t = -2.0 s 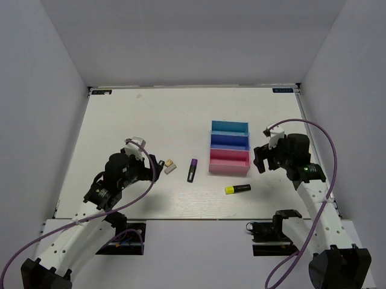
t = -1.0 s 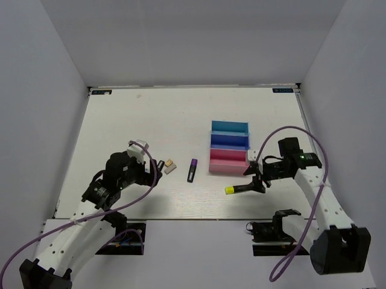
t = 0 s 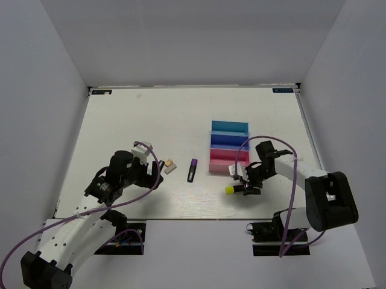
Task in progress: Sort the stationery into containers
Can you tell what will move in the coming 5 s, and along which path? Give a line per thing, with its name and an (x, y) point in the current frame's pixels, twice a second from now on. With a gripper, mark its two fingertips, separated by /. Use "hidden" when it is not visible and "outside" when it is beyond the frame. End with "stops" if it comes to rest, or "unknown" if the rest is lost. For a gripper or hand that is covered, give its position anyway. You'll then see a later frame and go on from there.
yellow highlighter: (238, 189) (236, 189) (232, 158) (233, 129) (230, 128) (232, 132) stops
green highlighter: (157, 171) (157, 171) (157, 171) (157, 171) (157, 171) (157, 171) (157, 171) (158, 170) (158, 160) (207, 128) (224, 125)
blue pen: hidden hidden hidden hidden hidden hidden (137, 168) (136, 168) (130, 166) stops
robot's left gripper: (147, 172)/(163, 178) (147, 172)/(163, 178) (147, 173)/(163, 179) (147, 173)/(163, 179) (147, 175)/(163, 180) (150, 175)/(158, 178) (152, 169)/(161, 172) (156, 165)/(163, 169) (157, 161)/(162, 163) (211, 117)/(214, 121) (231, 118)/(233, 122)
robot's right gripper: (243, 194)/(240, 182) (241, 193)/(240, 189) (235, 161)/(235, 156) (235, 130)/(236, 126) (233, 130)/(233, 125) (234, 128)/(236, 122) (236, 149)/(239, 143) (236, 160)/(240, 153) (239, 157)/(242, 154) (252, 145)/(252, 145) (262, 141)/(262, 141)

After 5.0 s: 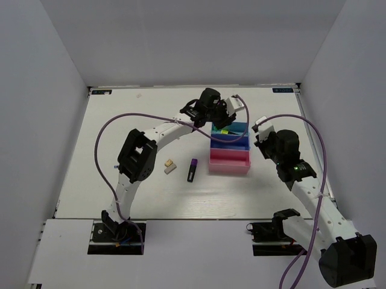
purple highlighter: (192, 170) (192, 170) (192, 170) (192, 170) (192, 170) (191, 171) (189, 172) (187, 173) hidden (232, 132) (232, 132)
robot's left gripper: (230, 119)/(232, 123) (233, 114)/(237, 122) (220, 121)/(220, 121) (182, 155)/(189, 158) (186, 162)/(195, 163) (189, 166)/(198, 168) (189, 167)/(195, 168) (184, 164)/(189, 166) (215, 127)/(218, 132) (232, 123)/(234, 128) (233, 119)/(236, 124)
robot's right gripper: (262, 141)/(262, 141) (264, 140)/(264, 140) (263, 140)/(263, 140) (256, 147)/(259, 145) (256, 148)/(260, 145) (256, 148)/(261, 145) (256, 148)/(261, 145) (254, 149)/(263, 143) (258, 146)/(258, 146) stops

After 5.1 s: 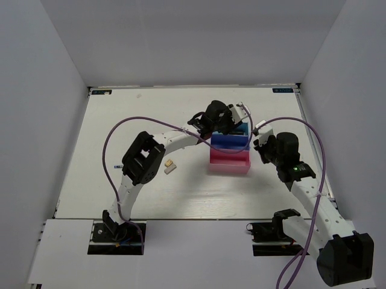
blue pen: (129, 166) (129, 166) (129, 166) (129, 166) (129, 166) (129, 166) (129, 171) (139, 159) (169, 141) (225, 135) (230, 143)
robot's left gripper: (232, 118)/(236, 125) (220, 121)/(220, 121) (131, 151)/(135, 151) (138, 156)/(146, 160) (137, 159)/(144, 164) (138, 163)/(144, 169) (138, 164)/(143, 168) (134, 159)/(135, 160) (185, 127)/(186, 129) (236, 130)/(237, 131) (235, 129)/(243, 141)
robot's right gripper: (258, 148)/(260, 146) (255, 148)/(255, 148) (223, 168)/(225, 161) (224, 170)/(226, 163) (224, 169)/(226, 162) (225, 169)/(226, 162) (225, 169)/(227, 162) (225, 169)/(227, 162) (246, 146)/(246, 146) (270, 135)/(270, 135) (268, 136)/(269, 136)

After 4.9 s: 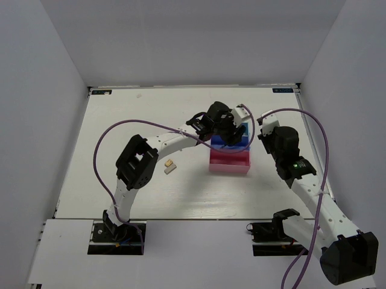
green pen: hidden (134, 181) (134, 181) (135, 181) (150, 175) (201, 146) (229, 138) (229, 146) (228, 146) hidden hidden
robot's left gripper: (235, 130)/(242, 140) (213, 135)/(213, 135) (137, 172)/(144, 174) (138, 175)/(145, 178) (141, 174)/(141, 174) (204, 138)/(204, 138) (240, 131)/(240, 131) (233, 126)/(240, 137) (169, 132)/(180, 137) (121, 174)/(132, 170) (121, 172)/(132, 168)
robot's right gripper: (270, 135)/(270, 135) (257, 141)/(260, 139) (240, 158)/(240, 158) (239, 158)/(239, 158) (239, 160)/(241, 156) (250, 147)/(250, 147) (257, 143)/(257, 143) (256, 145)/(258, 144) (222, 168)/(222, 164) (172, 169)/(174, 163) (185, 179)/(182, 171)

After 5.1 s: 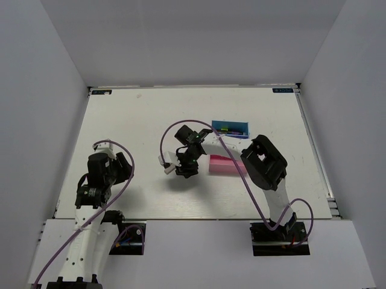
small tan eraser: (169, 163) (168, 164) (167, 165) (166, 166) (166, 166) (166, 166) (166, 166) (166, 166) (166, 166) (167, 167) (155, 169)
robot's left gripper: (121, 172)/(133, 168) (121, 171)/(133, 168) (121, 171)/(133, 168) (121, 171)/(133, 168) (123, 171)/(134, 167) (141, 172)/(144, 171) (156, 166)/(162, 165) (153, 168)/(166, 167) (155, 166)/(168, 166) (158, 168)/(170, 166) (168, 164)/(168, 164)
robot's right gripper: (185, 178)/(182, 169) (175, 169)/(172, 160) (173, 170)/(171, 163) (173, 171)/(171, 165) (171, 171)/(171, 169) (182, 165)/(182, 163) (230, 163)/(231, 160) (236, 160)/(236, 158) (234, 160)/(235, 152) (234, 166)/(241, 147) (239, 163)/(240, 162)

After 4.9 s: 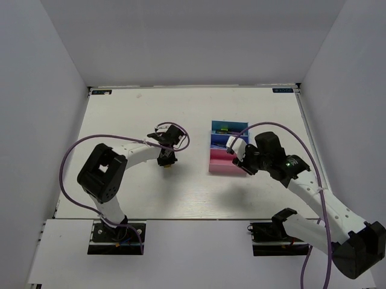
small tan eraser: (168, 166) (128, 178) hidden hidden hidden hidden (96, 184) (98, 184) (99, 185) (127, 164) (172, 142)
robot's left gripper: (167, 164)/(168, 164) (192, 150)/(192, 150) (179, 154)/(180, 154) (116, 175)/(124, 169) (97, 189)/(104, 181) (93, 193)/(100, 184) (89, 192)/(97, 183) (91, 191)/(99, 182) (96, 185)/(96, 185) (110, 159)/(110, 158) (176, 136)/(177, 136)
robot's right gripper: (238, 165)/(240, 160) (244, 159)/(246, 155) (243, 160)/(252, 151) (242, 162)/(252, 151) (243, 163)/(252, 153) (245, 163)/(255, 154) (247, 162)/(257, 153) (248, 162)/(258, 153) (248, 162)/(259, 153) (251, 159)/(255, 155) (255, 155)/(255, 155)

